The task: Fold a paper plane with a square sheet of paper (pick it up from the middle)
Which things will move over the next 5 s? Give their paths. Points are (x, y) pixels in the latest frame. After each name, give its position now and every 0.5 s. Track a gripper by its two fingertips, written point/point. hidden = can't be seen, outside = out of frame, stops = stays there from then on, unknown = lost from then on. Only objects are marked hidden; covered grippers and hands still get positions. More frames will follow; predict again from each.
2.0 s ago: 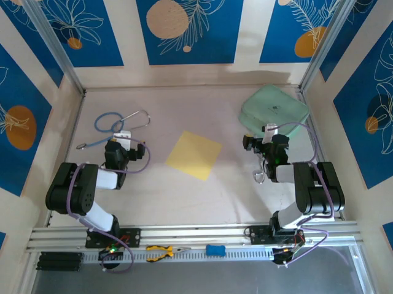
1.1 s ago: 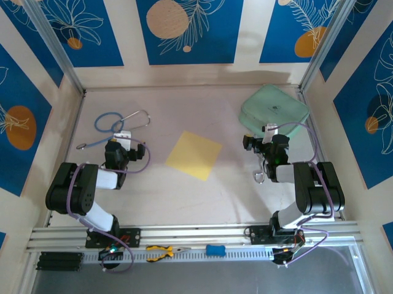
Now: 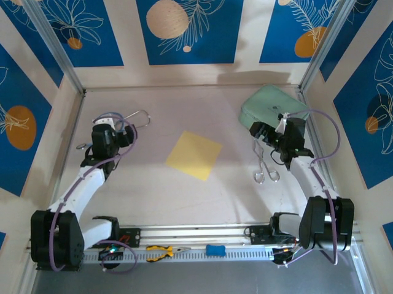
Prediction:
yellow square paper sheet: (194, 155) (194, 155) (194, 155) (193, 156) (184, 166) (181, 170) (180, 174) stops
robot's left gripper: (108, 134)/(130, 128) (157, 145)/(174, 142) (191, 145)/(208, 147) (191, 153)/(208, 154) (178, 164)/(197, 162) (176, 162)/(196, 163) (174, 170)/(193, 169) (162, 164)/(182, 164) (167, 169)/(187, 170) (168, 170)/(189, 172) (168, 172)/(189, 174)
robot's right gripper: (254, 127)/(270, 135) (237, 144)/(250, 154) (233, 150)/(245, 160) (233, 152)/(245, 163) (229, 154)/(242, 165) (222, 158)/(236, 167) (223, 157)/(237, 166) (225, 148)/(240, 153) (216, 158)/(232, 163) (216, 161)/(233, 167) (216, 161)/(233, 167)

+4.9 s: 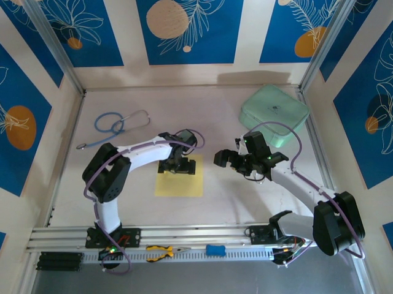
yellow square paper sheet: (179, 175) (179, 175) (179, 175) (179, 175) (179, 175) (182, 175) (191, 170) (203, 165) (206, 168) (202, 169) (201, 169)
robot's left gripper: (168, 172)/(189, 173) (169, 174)/(190, 176) (169, 174)/(190, 176) (170, 174)/(190, 176) (171, 174)/(190, 175) (175, 173)/(187, 174) (181, 166)/(190, 166) (198, 164)/(206, 161) (200, 167)/(206, 164) (196, 171)/(203, 167) (195, 169)/(201, 166)
robot's right gripper: (216, 161)/(233, 167) (216, 161)/(233, 167) (216, 162)/(233, 168) (216, 162)/(233, 168) (216, 162)/(233, 168) (220, 159)/(237, 166) (230, 160)/(247, 169) (233, 159)/(248, 168) (224, 160)/(237, 167) (221, 160)/(232, 167) (214, 164)/(224, 170)

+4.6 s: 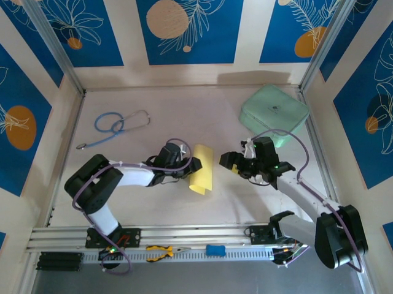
robot's left gripper: (195, 170)/(201, 166) (195, 169)/(202, 165) (189, 170)/(200, 167) (188, 169)/(197, 168) (186, 171)/(195, 170) stops
robot's right gripper: (219, 162)/(230, 168) (213, 165)/(224, 171) (214, 164)/(224, 170) (214, 163)/(223, 169) (213, 163)/(222, 169) (214, 162)/(222, 166) (215, 164)/(222, 168) stops

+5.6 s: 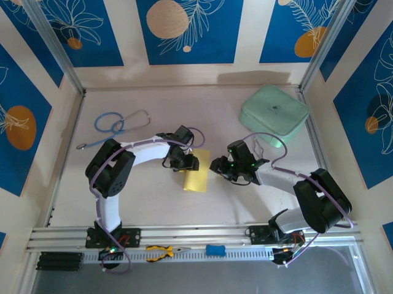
robot's left gripper: (185, 171)/(195, 170) (185, 171)/(195, 171) (185, 171)/(195, 171) (184, 171)/(195, 171) (184, 172)/(195, 171) (184, 172)/(195, 171) (184, 172)/(195, 171) (185, 170)/(197, 169) (193, 163)/(193, 162) (200, 163)/(200, 162) (196, 171)/(196, 171)
robot's right gripper: (212, 168)/(218, 171) (215, 162)/(221, 166) (216, 163)/(221, 167) (214, 164)/(220, 168) (213, 166)/(216, 168) (206, 167)/(206, 167) (202, 169)/(202, 169) (205, 168)/(205, 169) stops

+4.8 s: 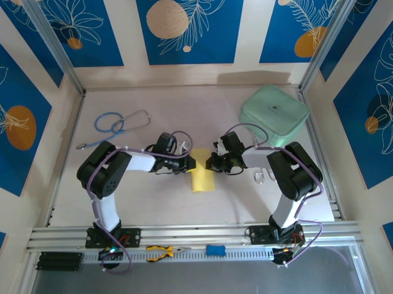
robot's left gripper: (198, 168)/(198, 168) (195, 171)/(195, 171) (198, 171)/(199, 171) (194, 178)/(194, 178) (196, 178)/(196, 178) (193, 187)/(193, 186) (194, 180)/(195, 180) (194, 183)/(194, 183) (191, 182)/(192, 182) (194, 187)/(194, 187) (189, 193)/(189, 193)

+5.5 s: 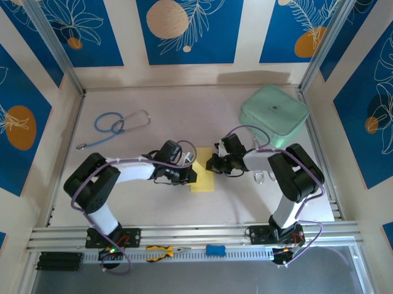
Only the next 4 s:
robot's left gripper: (197, 182)/(198, 182) (192, 193)/(192, 192) (194, 173)/(195, 173) (197, 163)/(197, 163) (195, 166)/(195, 166) (195, 165)/(195, 165) (196, 163)/(196, 163) stops

